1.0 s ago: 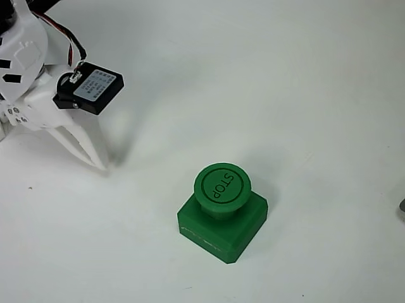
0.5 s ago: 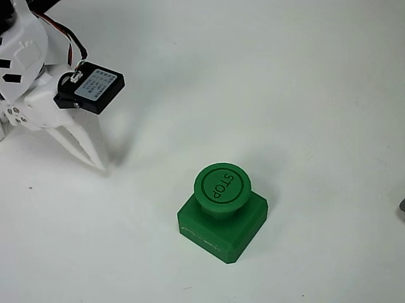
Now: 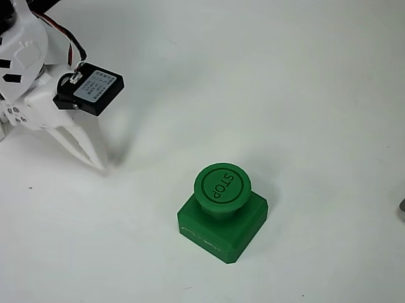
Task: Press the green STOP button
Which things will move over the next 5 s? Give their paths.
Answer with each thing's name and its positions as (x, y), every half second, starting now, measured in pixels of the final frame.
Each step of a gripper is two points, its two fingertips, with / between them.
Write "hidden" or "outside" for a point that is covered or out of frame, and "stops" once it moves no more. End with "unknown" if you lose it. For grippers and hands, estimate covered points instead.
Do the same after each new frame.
white robot gripper: (101, 167)/(106, 169) (96, 162)/(102, 163) (117, 166)/(123, 169) (137, 170)/(145, 174) (158, 175)/(166, 180) (196, 179)/(206, 184) (248, 145)/(259, 148) (237, 150)/(248, 155) (227, 160)/(237, 165) (221, 163)/(231, 169) (217, 164)/(226, 170)

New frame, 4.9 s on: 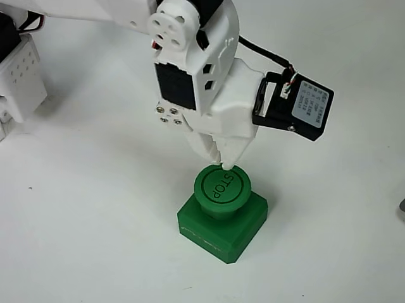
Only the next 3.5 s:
white robot gripper: (217, 163)/(227, 169) (215, 167)/(225, 173) (214, 171)/(224, 177) (213, 174)/(223, 179) (213, 174)/(223, 180) (213, 174)/(223, 180) (210, 175)/(220, 181) (203, 174)/(212, 180)

